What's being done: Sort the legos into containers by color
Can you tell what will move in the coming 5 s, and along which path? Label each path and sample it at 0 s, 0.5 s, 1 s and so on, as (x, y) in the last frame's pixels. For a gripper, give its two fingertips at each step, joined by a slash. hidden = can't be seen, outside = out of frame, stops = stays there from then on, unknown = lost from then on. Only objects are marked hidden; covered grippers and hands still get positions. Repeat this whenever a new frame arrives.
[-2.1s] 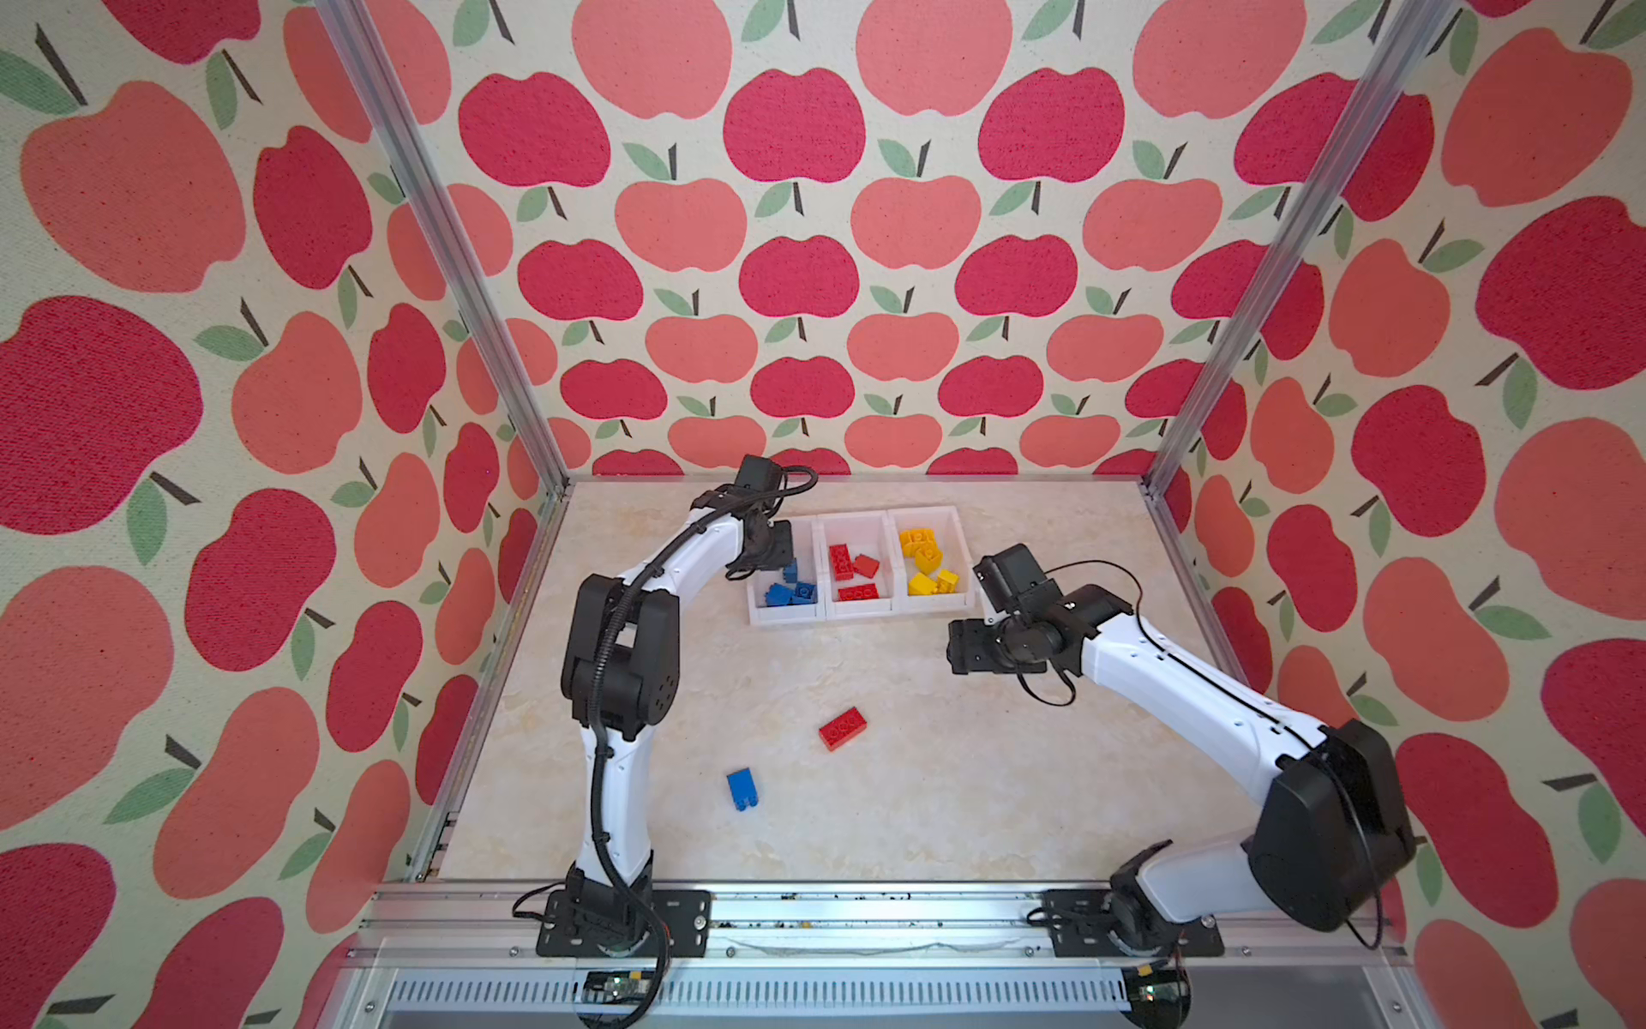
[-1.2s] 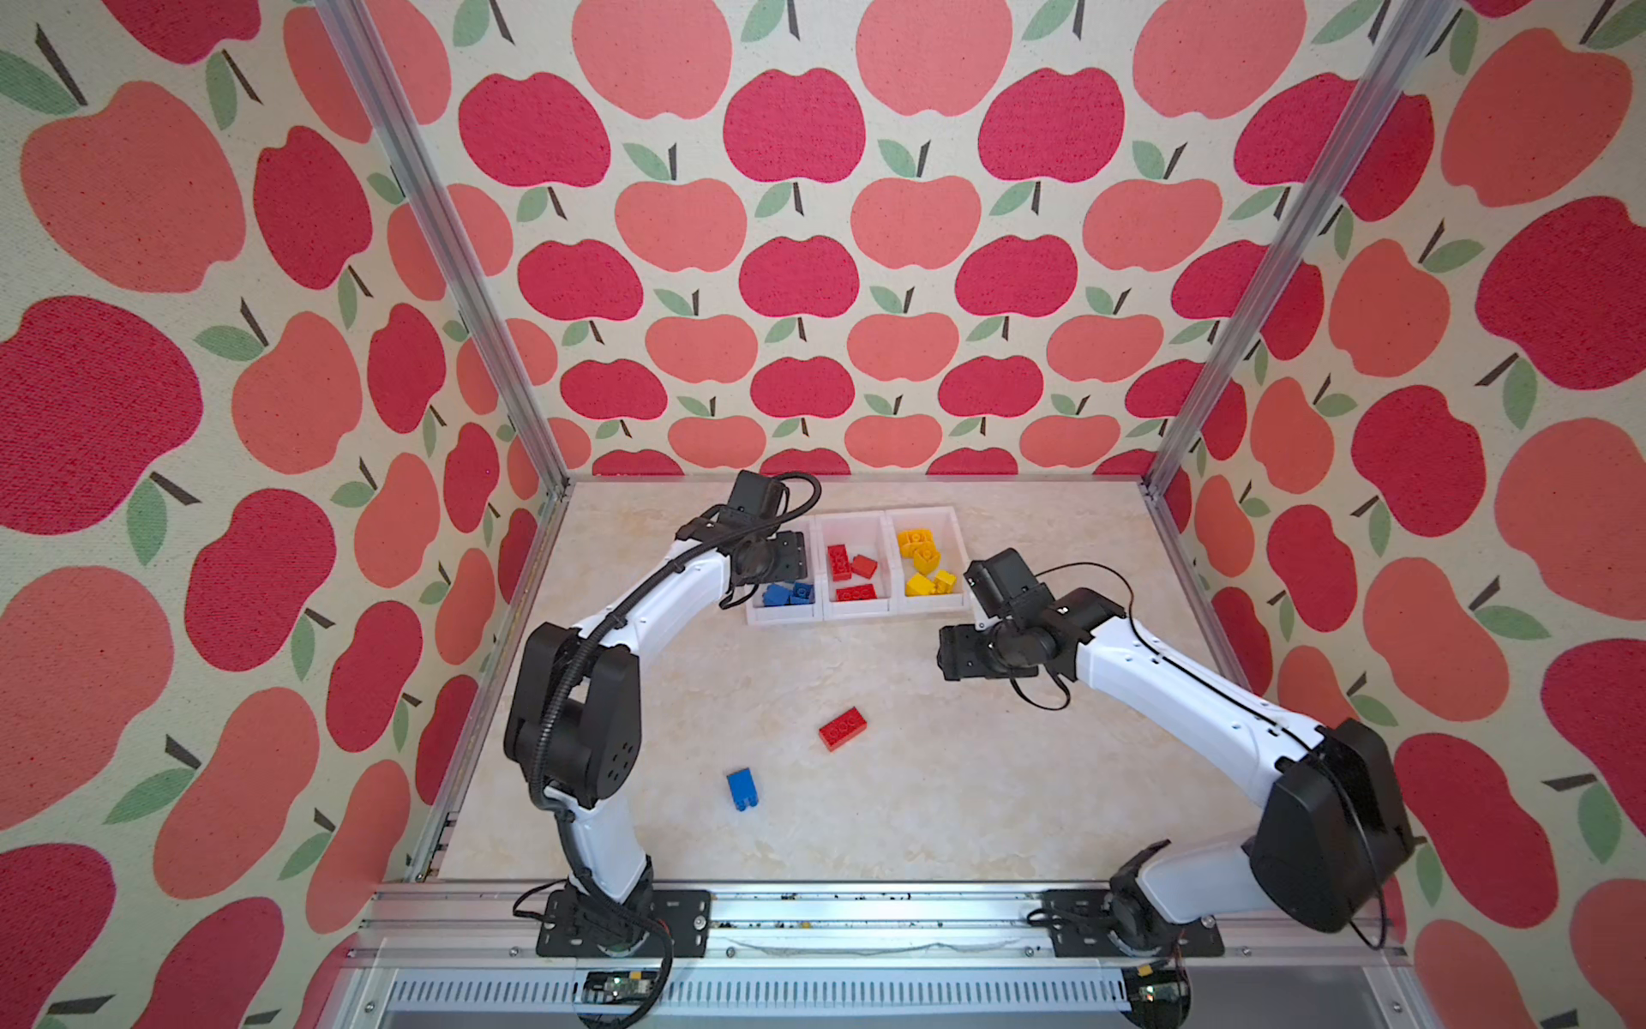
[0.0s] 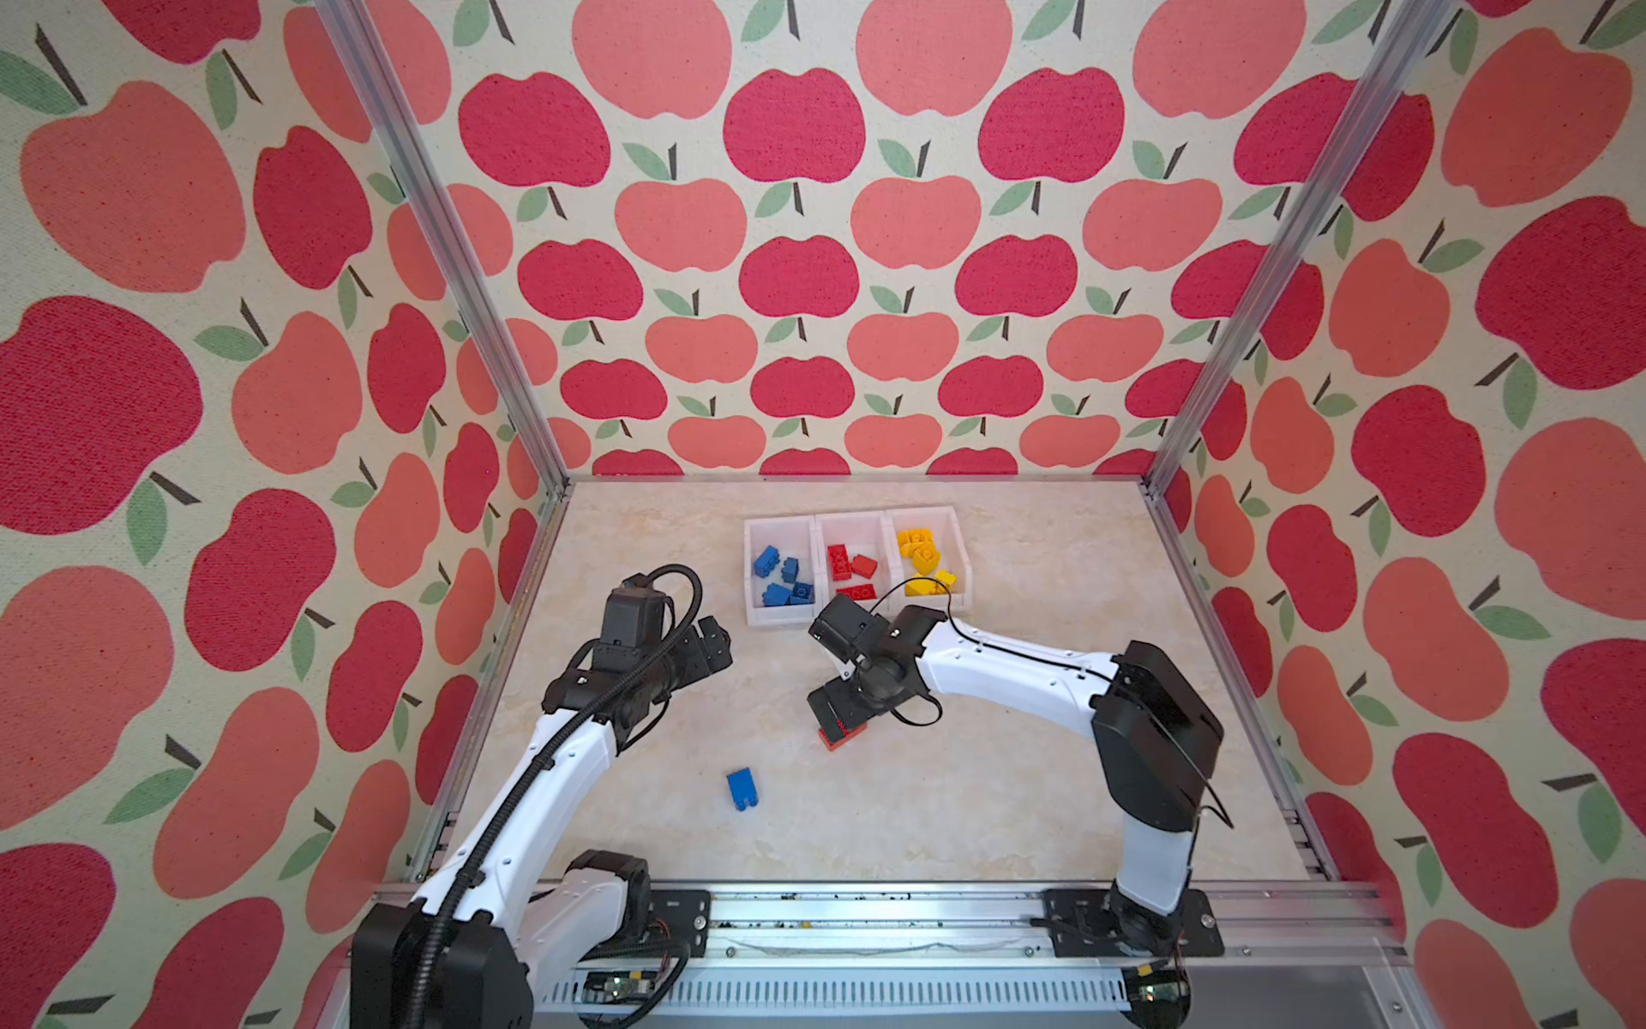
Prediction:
red lego brick: (841, 728) (841, 728) hidden hidden hidden hidden (859, 553) stops
left gripper: (710, 628)/(728, 661) (705, 633)/(723, 666) (705, 633)/(723, 666) (705, 633)/(723, 666) (705, 633)/(723, 666) (707, 633)/(725, 666) (707, 633)/(725, 666) (707, 635)/(727, 668) (710, 636)/(731, 670) (715, 641)/(734, 678) (725, 659)/(741, 697)
right gripper: (831, 736)/(815, 705) (823, 749)/(805, 718) (828, 756)/(810, 728) (835, 738)/(817, 710) (844, 672)/(829, 643) (850, 597)/(839, 569) (849, 561)/(839, 535) (851, 561)/(840, 535) (848, 564)/(835, 533) (849, 574)/(834, 543) (862, 612)/(849, 581)

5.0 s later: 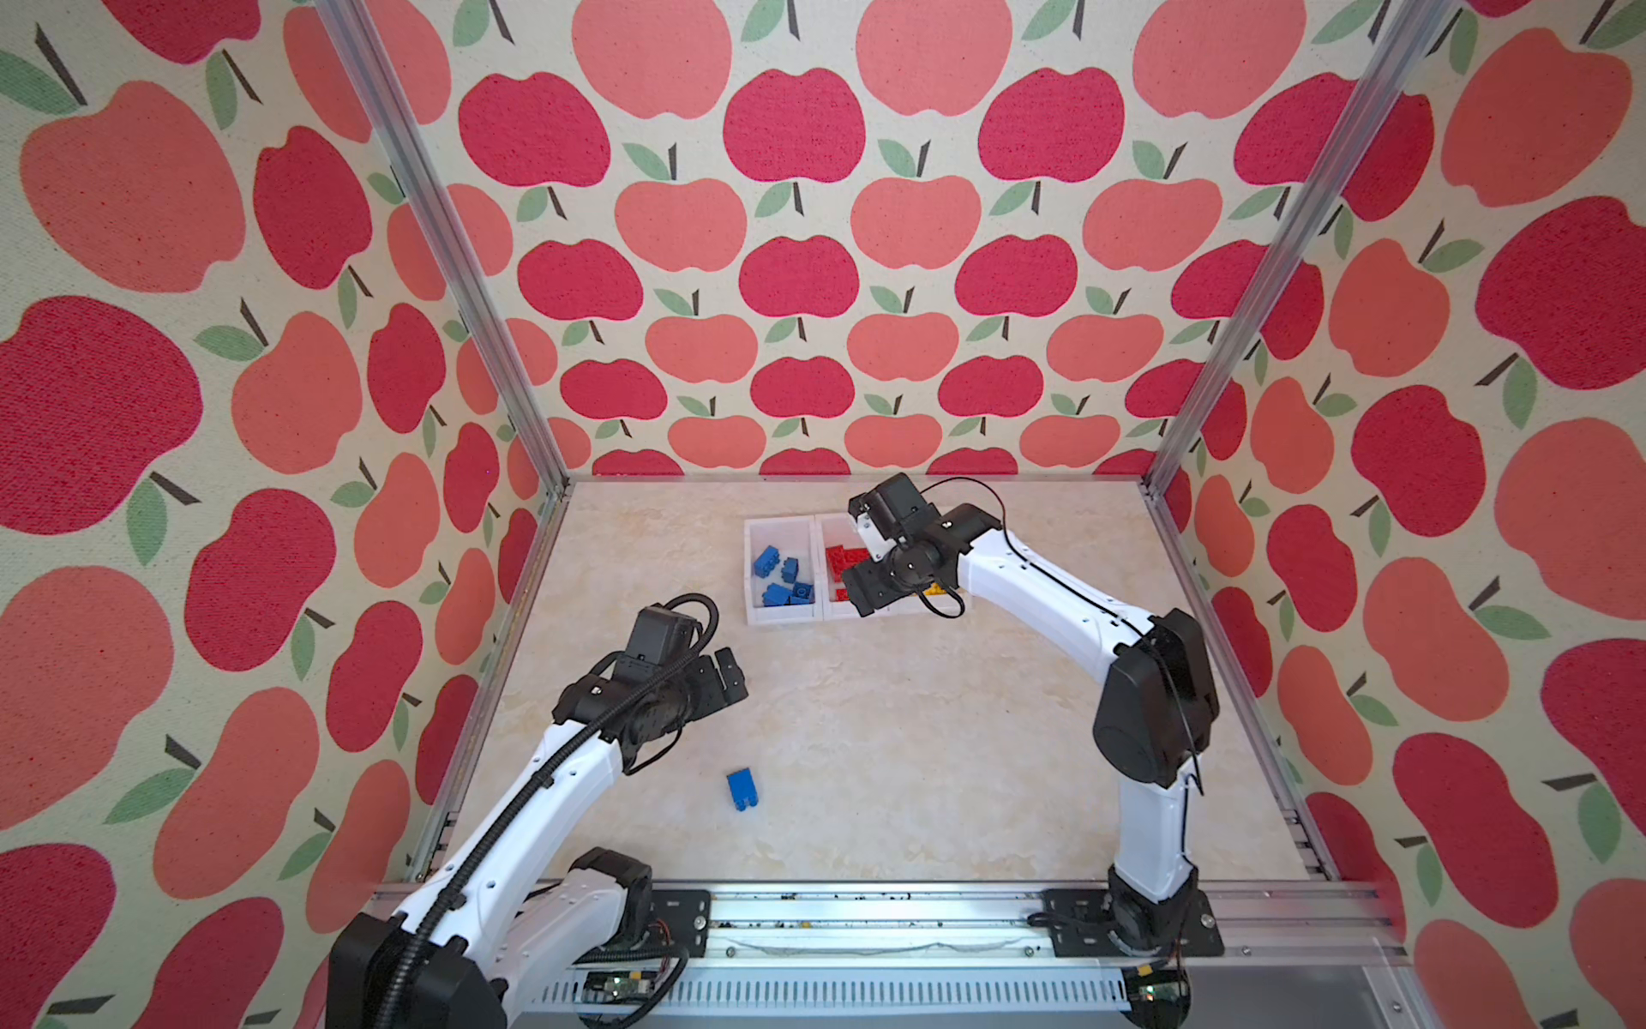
blue lego brick: (741, 787) (741, 787) (741, 787) (741, 787) (747, 789) (748, 787) (754, 697) (766, 602) (772, 582) stops
left gripper: (725, 659)/(741, 697) (733, 705)/(748, 738) (720, 767)/(764, 756) (716, 792)/(766, 780) (729, 795)/(762, 787) (733, 792)/(761, 785) (738, 705)/(766, 695) (754, 610)/(782, 602) (758, 586)/(787, 580) (763, 563)/(791, 558) (754, 559)/(797, 554)
right gripper: (862, 612)/(849, 581) (892, 677)/(880, 643) (908, 692)/(895, 656) (916, 701)/(904, 662) (922, 700)/(909, 662) (929, 705)/(916, 666) (939, 702)/(931, 666) (946, 697)/(939, 659) stops

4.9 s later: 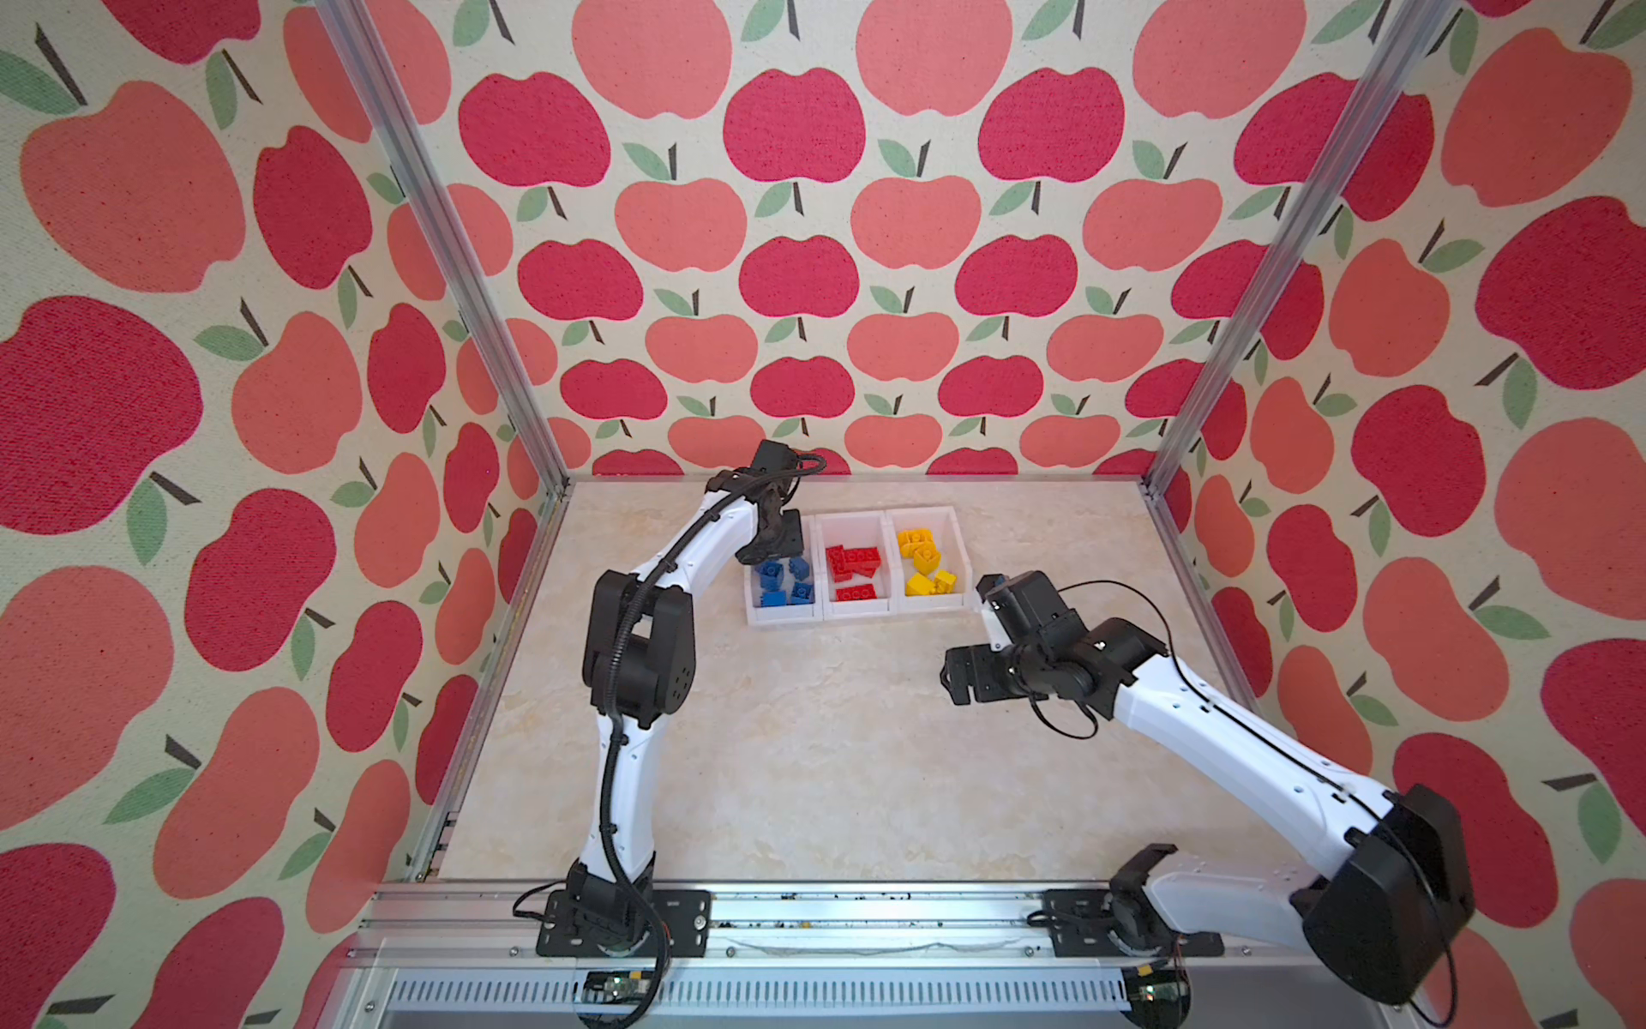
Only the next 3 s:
left gripper: (754, 558)/(797, 553) (756, 560)/(797, 557) (727, 581)/(756, 587) (687, 601)/(705, 625) (648, 611)/(672, 612) stops
right gripper: (954, 702)/(946, 664) (958, 696)/(951, 657) (987, 670)/(982, 630) (1024, 641)/(1023, 605) (1042, 652)/(1042, 616) stops

